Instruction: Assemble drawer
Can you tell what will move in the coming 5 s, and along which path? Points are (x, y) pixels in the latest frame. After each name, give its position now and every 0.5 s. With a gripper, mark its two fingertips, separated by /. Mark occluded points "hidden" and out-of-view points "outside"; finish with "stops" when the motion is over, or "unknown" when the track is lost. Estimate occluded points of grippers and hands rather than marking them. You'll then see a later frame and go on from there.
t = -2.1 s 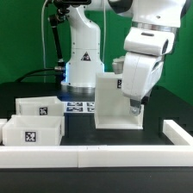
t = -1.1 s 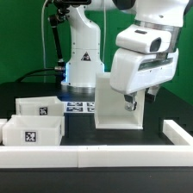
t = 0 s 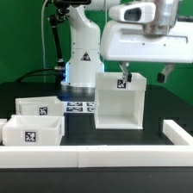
white drawer housing: (120, 100) (120, 100) (120, 100) (120, 100) (120, 100) (119, 100) (120, 102) (124, 110) (128, 114) (132, 116) (132, 117)
gripper: (130, 78)/(159, 79) (128, 67)/(155, 68) (127, 72)/(154, 72) (128, 79)/(154, 79) (134, 81)/(148, 81) (140, 81)/(142, 81) (140, 81)/(142, 81) (146, 87)/(148, 87) (152, 90)/(154, 90) (158, 93)/(159, 92) (159, 93)/(161, 93)

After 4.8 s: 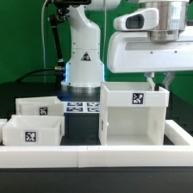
white drawer housing: (134, 118) (131, 116) (133, 114) (137, 114) (139, 114) (145, 115) (156, 119) (158, 120) stops
gripper: (158, 93)/(160, 93) (160, 94)/(162, 94) (161, 94)/(163, 94) (163, 94)/(165, 94) (156, 96)/(157, 96) (159, 97)/(160, 97) (167, 102)/(168, 102) (169, 102)/(174, 104) (156, 93)/(177, 97) (146, 79)/(172, 79) (129, 80)/(166, 78)

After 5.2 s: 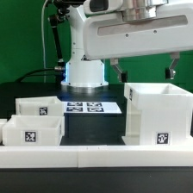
white drawer tray with knob: (34, 132) (34, 132) (34, 132) (34, 132) (34, 132) (34, 132) (34, 132) (34, 132) (38, 130) (44, 128) (49, 125)
gripper: (128, 81)/(165, 78) (91, 85)/(127, 80) (63, 92)/(98, 87) (54, 100)/(88, 97) (43, 114)/(76, 111) (42, 121)/(75, 118) (44, 133)/(75, 132) (50, 135)/(72, 134) (60, 135)/(62, 135) (61, 134)/(63, 134) (69, 124)/(71, 123)

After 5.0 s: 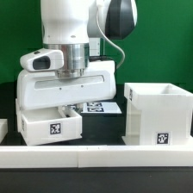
white drawer tray with knob: (49, 125) (55, 128) (62, 129) (79, 131) (89, 131) (95, 132) (103, 134) (108, 136) (109, 138) (110, 138) (110, 136)
gripper: (69, 124)/(71, 123) (67, 127)/(68, 126) (66, 127)/(67, 126) (69, 128)/(69, 127) (78, 128)/(78, 128) (82, 130)/(82, 129) (89, 129)/(89, 129) (91, 131)/(91, 131) (94, 133)/(93, 132) (95, 133)/(94, 132) (94, 131)/(93, 130)

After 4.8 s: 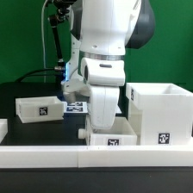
white drawer tray with knob: (111, 137) (109, 135) (112, 135) (114, 135) (115, 136) (117, 136) (124, 137) (126, 138) stops
gripper: (94, 133)/(94, 132) (93, 131)/(92, 130) (96, 130)/(96, 129) (97, 131)/(97, 131) (99, 132)/(99, 131) (100, 133)/(100, 133) (106, 134)/(106, 133) (108, 134)/(108, 133) (111, 130)/(107, 121) (97, 123)/(92, 112) (83, 128)/(77, 117)

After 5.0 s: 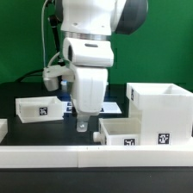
white drawer tray with knob: (126, 138) (126, 138) (126, 138) (129, 138) (132, 138) (148, 138) (155, 138) stops
gripper: (83, 128)/(77, 117) (73, 136)/(68, 122) (87, 140)/(81, 125) (103, 141)/(98, 126) (104, 142)/(99, 127) (122, 141)/(114, 127) (119, 141)/(112, 126) (86, 134)/(85, 121) (61, 114)/(66, 103) (58, 114)/(69, 103) (54, 111)/(73, 102)

